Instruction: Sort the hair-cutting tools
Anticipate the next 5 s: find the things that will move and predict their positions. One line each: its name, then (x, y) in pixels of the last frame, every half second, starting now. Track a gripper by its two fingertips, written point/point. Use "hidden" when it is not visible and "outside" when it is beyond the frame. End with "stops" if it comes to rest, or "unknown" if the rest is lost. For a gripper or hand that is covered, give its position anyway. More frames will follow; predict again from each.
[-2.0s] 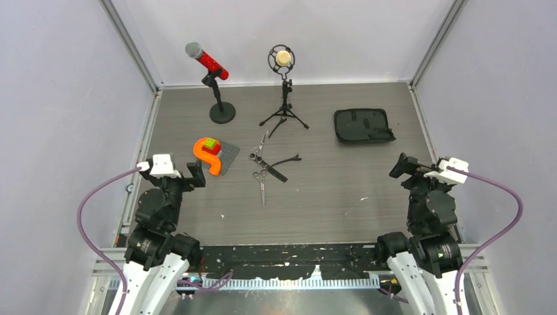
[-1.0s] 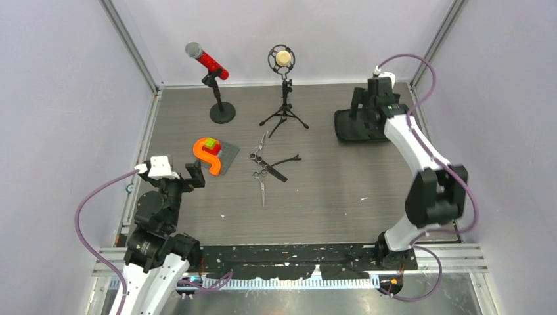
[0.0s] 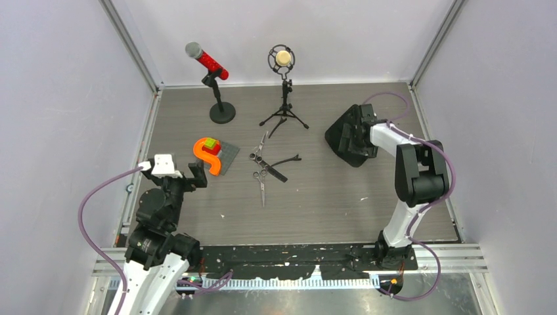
black zip tool case: (354, 137) (335, 171) (330, 184) (328, 191) stops
robot's left gripper: (172, 160)/(202, 159) (182, 159)/(211, 160) (213, 154)/(238, 155) (250, 136)/(271, 139) (272, 118)/(289, 120) (275, 122)/(291, 120) (274, 132)/(289, 127) (272, 127)/(287, 122) (270, 127)/(284, 119) (278, 132)/(287, 126) (282, 141)/(287, 139)
robot's right gripper: (343, 153)/(364, 157) (324, 191)/(346, 191) (321, 219)/(344, 218) (323, 204)/(345, 204) (325, 201)/(347, 200) stops

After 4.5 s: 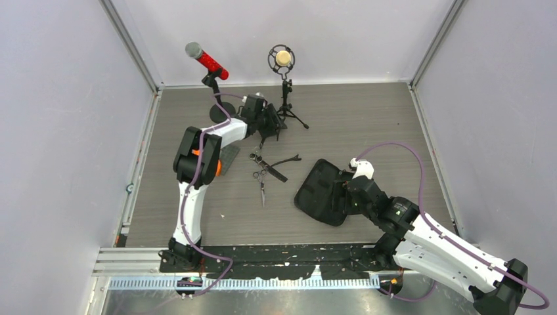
black hair clip: (278, 130) (279, 130) (281, 130) (282, 130) (283, 130) (283, 130) (283, 130) (283, 130) (283, 131) (285, 141) (295, 161)
robot's left gripper: (278, 133)/(287, 127) (282, 141)/(287, 139) (280, 137)/(286, 135) (278, 131)/(284, 128) (285, 133)/(287, 133) (274, 148)/(279, 147) (217, 116)/(243, 111) (172, 149)/(203, 147) (167, 164)/(198, 161) (171, 163)/(202, 161) (191, 161)/(219, 163)
robot's right gripper: (330, 202)/(351, 200) (330, 202)/(351, 200) (330, 202)/(352, 200) (331, 202)/(352, 200) (331, 202)/(352, 200) (328, 197)/(350, 194) (294, 147)/(307, 145) (274, 135)/(283, 134) (281, 137)/(284, 137) (289, 156)/(290, 156) (301, 180)/(302, 180)

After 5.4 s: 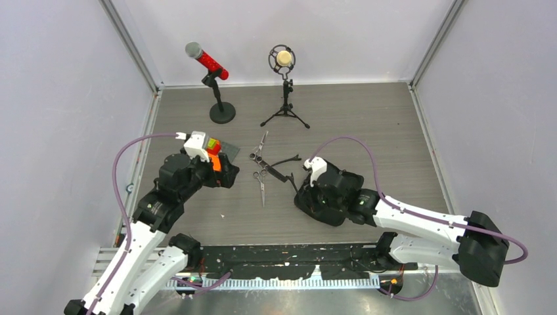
black zip tool case: (328, 192) (328, 192) (328, 192) (328, 192) (328, 192) (328, 192) (328, 192) (328, 192) (328, 192) (323, 195) (306, 195)
black hair clip: (294, 184) (284, 166) (282, 165) (282, 169) (284, 174) (285, 180) (304, 178) (329, 173) (339, 172) (337, 176) (330, 182)
robot's left gripper: (214, 163)/(239, 167) (249, 166)/(267, 166) (270, 167)/(283, 166) (284, 169)/(285, 169) (281, 172)/(281, 173) (287, 181)/(288, 182) (291, 185)/(292, 186) (283, 173)/(293, 185) (292, 179)/(307, 186) (298, 194)/(299, 195) (274, 192)/(275, 193)
robot's right gripper: (301, 199)/(302, 198) (288, 181)/(289, 181) (284, 182)/(285, 181) (285, 182)/(287, 182) (293, 170)/(306, 161) (291, 176)/(295, 163) (288, 171)/(289, 166) (308, 155)/(309, 154) (334, 159)/(337, 158) (341, 162)/(343, 162) (334, 168)/(336, 168)

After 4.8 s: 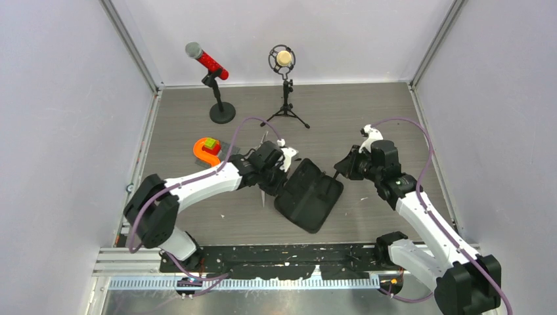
black zip tool case: (309, 195) (298, 195) (296, 196) (295, 197) (295, 198) (294, 196) stops
black hair clip: (332, 181) (323, 184) (320, 183) (318, 187) stops
robot's left gripper: (281, 193)/(281, 193) (270, 194)/(271, 194) stops
robot's right gripper: (337, 166)/(339, 166) (328, 172)/(330, 173) (326, 168)/(327, 169) (321, 177)/(323, 178) (318, 184)/(323, 188) (324, 182)/(332, 183) (325, 181)/(334, 181) (322, 176)/(336, 179) (322, 183)/(332, 188) stops

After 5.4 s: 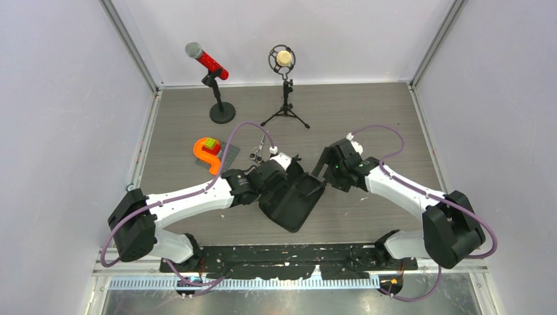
black hair clip: (316, 189) (316, 189) (314, 189) (307, 189) (302, 189) stops
robot's right gripper: (313, 174)/(333, 185) (317, 184)/(327, 190) (320, 186)/(323, 188) (310, 182)/(312, 183) (302, 189)/(303, 190) (297, 187)/(309, 188) (301, 178)/(315, 178) (297, 185)/(306, 185) (297, 184)/(306, 184) (298, 182)/(307, 182) (290, 180)/(311, 181)

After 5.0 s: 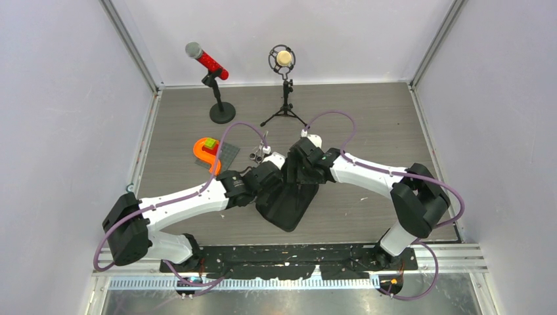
black zip tool case: (287, 195) (287, 195) (286, 195) (282, 194) (277, 193) stops
black hair clip: (299, 189) (299, 189) (298, 190) (293, 194) (290, 193) (289, 194) (289, 194) hidden hidden hidden hidden
robot's left gripper: (263, 193)/(263, 193) (263, 193)/(263, 193) (262, 193)/(263, 193) (257, 195)/(257, 195) (249, 195)/(256, 196) (266, 180)/(280, 185) (282, 194)/(291, 199) (284, 200)/(290, 203) (287, 200)/(288, 200) (285, 200)/(285, 200) (279, 201)/(280, 202)
robot's right gripper: (290, 180)/(311, 181) (296, 184)/(306, 185) (298, 185)/(302, 185) (295, 184)/(297, 185) (288, 181)/(290, 182) (289, 182)/(290, 183) (290, 183)/(291, 184) (290, 183)/(291, 184) (291, 182)/(294, 184) (292, 177)/(299, 182) (294, 174)/(303, 181)

